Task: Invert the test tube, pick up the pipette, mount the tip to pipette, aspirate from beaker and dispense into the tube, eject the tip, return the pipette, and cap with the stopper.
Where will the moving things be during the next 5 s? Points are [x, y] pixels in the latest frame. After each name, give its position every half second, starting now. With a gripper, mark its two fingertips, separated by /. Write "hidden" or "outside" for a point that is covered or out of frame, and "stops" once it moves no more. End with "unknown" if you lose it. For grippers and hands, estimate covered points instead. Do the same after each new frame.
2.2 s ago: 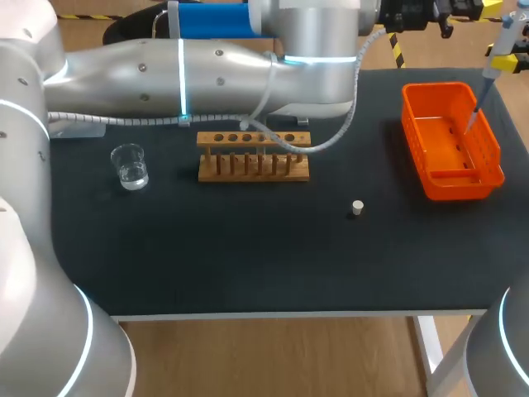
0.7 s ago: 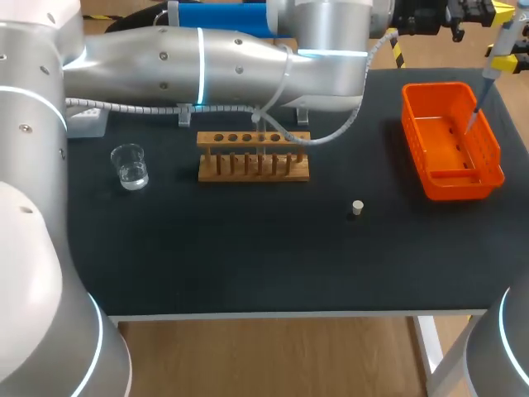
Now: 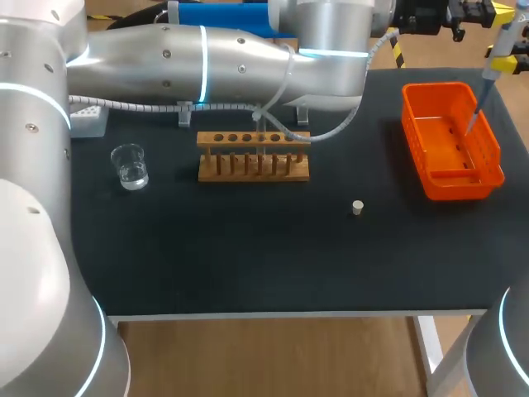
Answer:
translucent pipette tip: [471, 123] [471, 124] [469, 126] [465, 130] [436, 167] stops
robot's left gripper: [516, 12]/[516, 12] [514, 13]/[514, 13] [515, 17]/[515, 17] [514, 19]/[514, 19] [512, 22]/[512, 22] [515, 8]/[515, 8] outside outside/[459, 6] outside/[395, 31] [332, 29]/[341, 60] [303, 37]/[311, 67]

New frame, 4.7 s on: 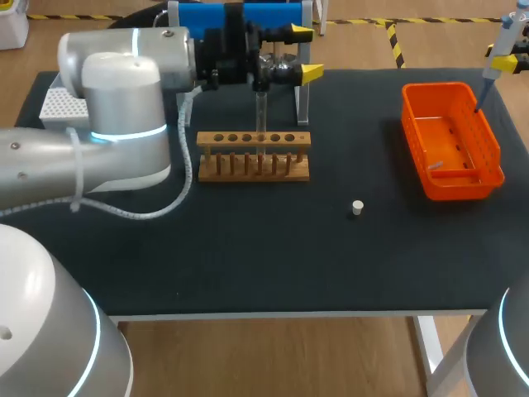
grey and blue pipette: [502, 51] [502, 51] [501, 51] [490, 52] [442, 57] [394, 62] [356, 65] [333, 65] [313, 65] [305, 65] [298, 65]
robot's left gripper: [316, 35]/[325, 65] [302, 40]/[309, 69] [302, 39]/[309, 68] [302, 39]/[309, 68] [302, 39]/[309, 68] [302, 39]/[309, 68] [302, 39]/[309, 68] [302, 39]/[309, 68] [303, 40]/[309, 67] [303, 41]/[309, 66] [304, 44]/[308, 63]
robot's right gripper: [489, 60]/[485, 53] [489, 60]/[485, 53] [489, 60]/[485, 53] [482, 61]/[478, 53] [434, 76]/[429, 68] [374, 79]/[370, 71] [340, 78]/[337, 70] [315, 76]/[311, 68] [301, 80]/[297, 72] [291, 79]/[288, 71] [286, 79]/[283, 71]

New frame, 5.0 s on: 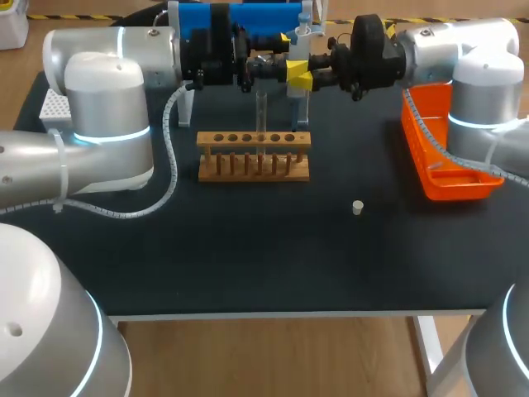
robot's right gripper: [286, 79]/[283, 71] [284, 80]/[281, 72] [283, 81]/[280, 73] [284, 82]/[280, 72] [299, 86]/[286, 58] [324, 81]/[314, 52] [312, 65]/[310, 38] [292, 48]/[296, 22] [283, 43]/[290, 19] [279, 45]/[286, 21] [279, 42]/[286, 18]

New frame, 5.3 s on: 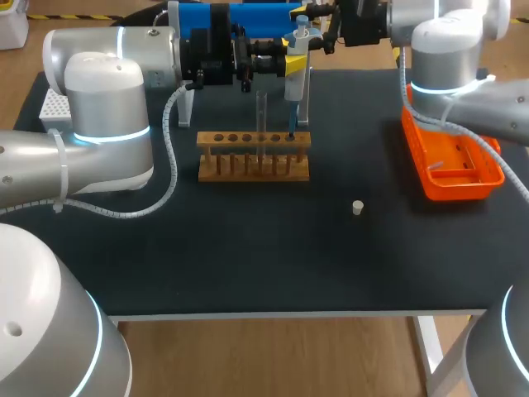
grey and blue pipette: [297, 68] [271, 61] [212, 56] [175, 41] [173, 32] [180, 27] [190, 26] [195, 25] [198, 25] stops
robot's left gripper: [305, 49]/[307, 57] [287, 41]/[290, 49] [217, 38]/[222, 45] [172, 22]/[178, 28] [165, 11]/[173, 16] [176, 9]/[186, 11] [184, 7]/[194, 9] [190, 7]/[200, 8] [189, 9]/[199, 10] [194, 15]/[204, 16] [193, 17]/[204, 18]

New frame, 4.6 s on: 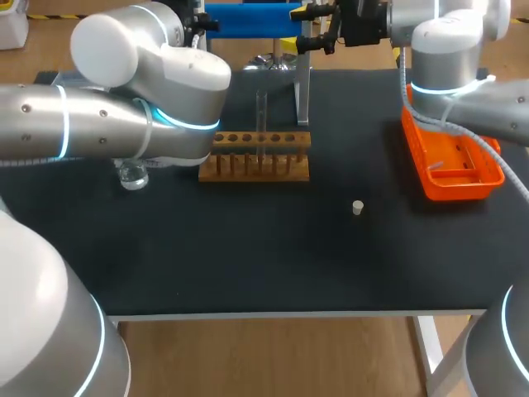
grey and blue pipette: [202, 26] [202, 26] [202, 26] [202, 30] [202, 36] [202, 39] [202, 39] hidden [202, 39] stops
robot's left gripper: [194, 15]/[204, 16] [193, 17]/[204, 17] [193, 17]/[203, 17] [194, 19]/[204, 20] [192, 23]/[209, 23] [186, 20]/[222, 20] [187, 17]/[225, 17] [200, 27]/[238, 29] [203, 30]/[237, 42] [215, 42]/[234, 64] [233, 56]/[241, 82]

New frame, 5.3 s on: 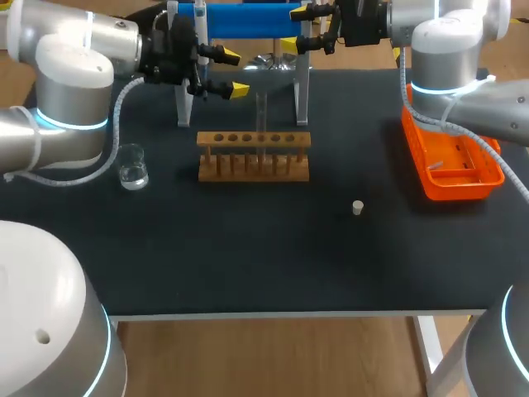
robot's left gripper: [241, 61]/[248, 87] [250, 72]/[259, 98] [260, 82]/[268, 108] [268, 92]/[275, 117] [269, 94]/[276, 121] [273, 100]/[278, 127] stops
robot's right gripper: [279, 42]/[287, 18] [279, 42]/[287, 18] [279, 42]/[287, 18] [279, 42]/[287, 18] [279, 42]/[287, 18] [279, 42]/[287, 18] [279, 42]/[287, 18] [279, 42]/[287, 18] [279, 43]/[288, 18] [332, 83]/[342, 60] [376, 136]/[387, 108]

